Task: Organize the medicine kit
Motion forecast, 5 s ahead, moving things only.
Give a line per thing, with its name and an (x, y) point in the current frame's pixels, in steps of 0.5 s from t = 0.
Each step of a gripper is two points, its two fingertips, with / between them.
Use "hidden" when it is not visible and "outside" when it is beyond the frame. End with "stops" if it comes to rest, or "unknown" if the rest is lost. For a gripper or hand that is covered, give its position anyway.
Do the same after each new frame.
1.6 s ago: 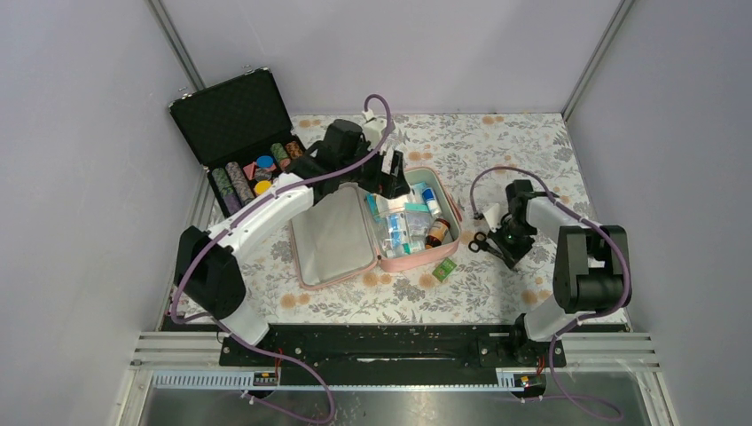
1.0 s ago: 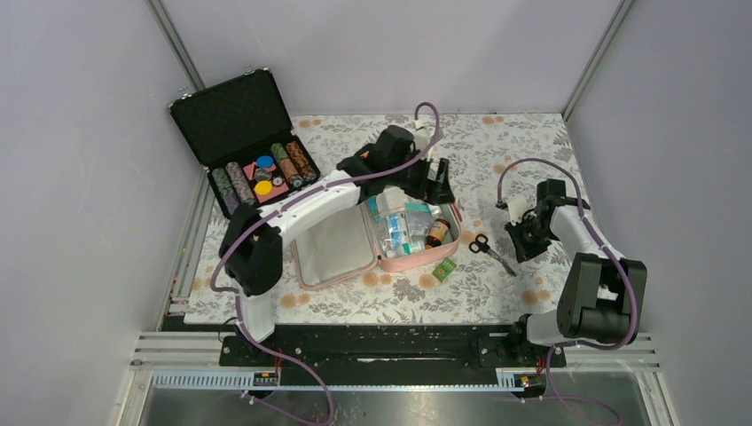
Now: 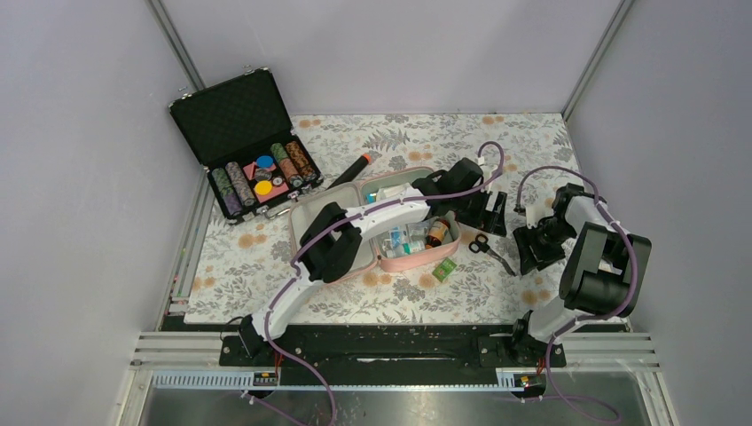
pink medicine case: (374, 228) (370, 228) (366, 227) (353, 228) (348, 229) (345, 230) (343, 231) (342, 231) (339, 232) (331, 237) (331, 238)
robot's left gripper: (482, 225)/(504, 233) (484, 226)/(506, 233) (476, 231)/(499, 235) (459, 235)/(478, 229) (454, 236)/(472, 228) (453, 233)/(470, 220) (455, 232)/(470, 216) (455, 231)/(469, 216) (448, 209)/(457, 199) (449, 229)/(459, 233) (464, 243)/(474, 247)
robot's right gripper: (522, 272)/(537, 268) (520, 271)/(536, 265) (518, 269)/(532, 261) (513, 267)/(522, 262) (508, 276)/(516, 271) (514, 278)/(521, 273) (518, 277)/(520, 276) stops

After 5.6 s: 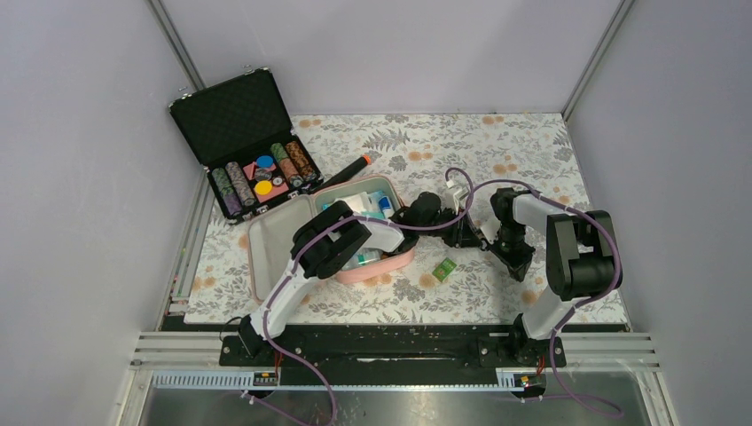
black-handled scissors: (495, 254) (494, 254) (477, 246) (456, 236) (445, 230) (442, 223) (438, 215) (429, 212) (314, 200) (249, 226) (233, 245)
robot's left gripper: (481, 243)/(483, 244) (480, 245)/(480, 245) (458, 239)/(458, 240) (439, 228)/(439, 228) (427, 220)/(427, 220) (428, 214)/(428, 214) (429, 211)/(430, 217) (427, 209)/(427, 209) (312, 177)/(313, 177) (237, 235)/(238, 234) (229, 242)/(230, 241)
robot's right gripper: (519, 280)/(519, 280) (513, 275)/(520, 270) (496, 259)/(508, 249) (474, 250)/(482, 241) (456, 253)/(460, 246) (452, 252)/(452, 251) (446, 250)/(446, 250) (442, 254)/(445, 248) (425, 230)/(437, 210) (361, 251)/(366, 223) (359, 253)/(365, 225)

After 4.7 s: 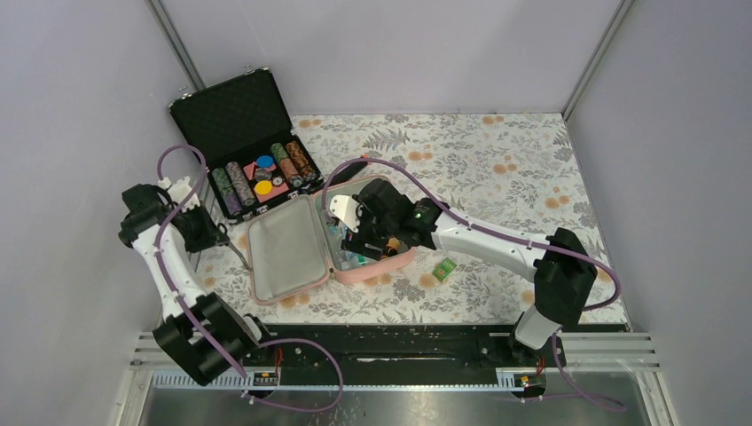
pink medicine case: (331, 238) (331, 238) (331, 238) (329, 235) (327, 233) (327, 230) (329, 226) (333, 223) stops
black-handled scissors: (230, 244) (236, 246) (249, 241) (259, 232) (269, 223) (273, 213) (273, 202) (273, 197) (274, 197) (276, 198) (285, 201)
robot's left gripper: (225, 240)/(226, 239) (228, 244)/(228, 243) (240, 239)/(240, 238) (253, 233)/(253, 233) (256, 217)/(256, 217) (260, 216)/(260, 216) (265, 199)/(266, 198) (270, 193)/(271, 192) (270, 192)/(270, 191) (266, 194)/(267, 193) (263, 193)/(274, 181)
robot's right gripper: (359, 250)/(365, 222) (359, 255)/(365, 228) (357, 258)/(362, 232) (358, 259)/(363, 233) (356, 257)/(362, 231) (347, 260)/(354, 232) (328, 291)/(331, 254) (304, 274)/(314, 236) (300, 272)/(312, 236) (297, 255)/(311, 223) (298, 253)/(313, 222)

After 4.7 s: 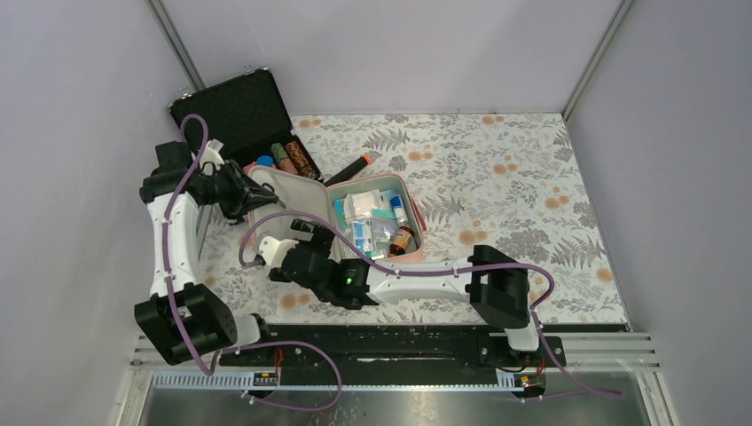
black-handled scissors: (277, 199) (292, 203) (306, 207) (319, 210) stops
robot's left gripper: (271, 198)/(274, 195) (242, 178)/(262, 167) (250, 210)/(258, 206) (259, 204)/(270, 197) (269, 194)/(280, 188) (271, 189)/(281, 183) (271, 189)/(281, 183) (272, 189)/(281, 182) (272, 189)/(282, 182) (272, 189)/(282, 182) (280, 191)/(289, 184)
robot's right gripper: (298, 253)/(312, 222) (299, 253)/(314, 221) (300, 252)/(316, 221) (307, 275)/(320, 242) (429, 270)/(437, 244) (456, 283)/(449, 263) (450, 278)/(441, 260) (447, 274)/(440, 262) (447, 276)/(442, 265) (423, 261)/(422, 255) (327, 191)/(330, 188)

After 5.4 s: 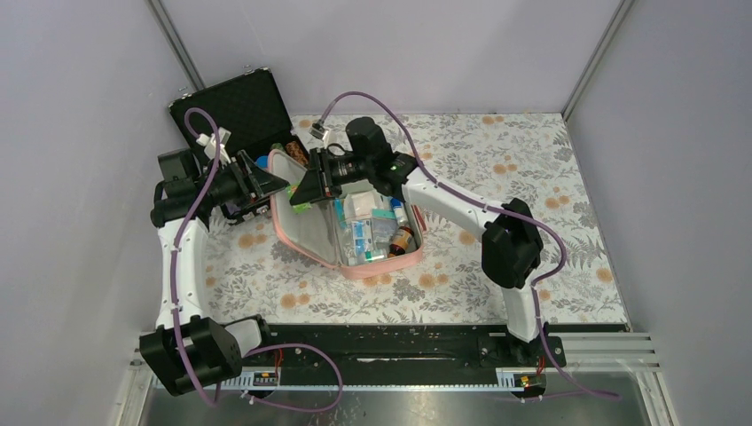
small green box: (297, 200) (299, 205) (302, 213) stops
robot's right gripper: (290, 203)/(293, 203) (290, 204)/(296, 206) (277, 206)/(303, 215) (277, 205)/(304, 216) (278, 200)/(306, 213) (271, 184)/(298, 191) (289, 201)/(317, 205) (272, 199)/(296, 208) (281, 204)/(306, 208) (287, 205)/(312, 206) (286, 209)/(311, 211)

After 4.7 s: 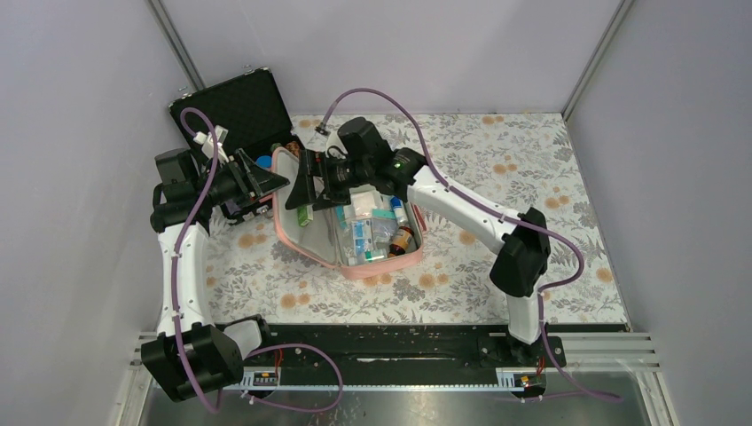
pink medicine case: (347, 217) (347, 217) (347, 217) (349, 216) (358, 215) (357, 215) (357, 215) (358, 215) (371, 215) (375, 219) (377, 223)
small green box: (303, 214) (301, 216) (301, 216) (306, 213) (318, 210) (322, 214) (327, 219) (329, 220) hidden hidden hidden
robot's left gripper: (279, 185)/(288, 179) (280, 186)/(288, 180) (280, 186)/(289, 180) (282, 186)/(290, 179) (299, 173)/(305, 167) (298, 173)/(304, 168) (298, 174)/(305, 169) (298, 176)/(305, 170) (342, 174)/(352, 170) (346, 177)/(367, 184) (314, 211)/(336, 211)
robot's right gripper: (287, 207)/(312, 208) (284, 208)/(309, 211) (269, 208)/(294, 212) (291, 199)/(313, 197) (306, 204)/(328, 205) (315, 201)/(322, 202) (318, 192)/(327, 194) (329, 189)/(329, 189) (381, 148)/(404, 156) (424, 168)/(447, 171) (413, 196)/(420, 201)

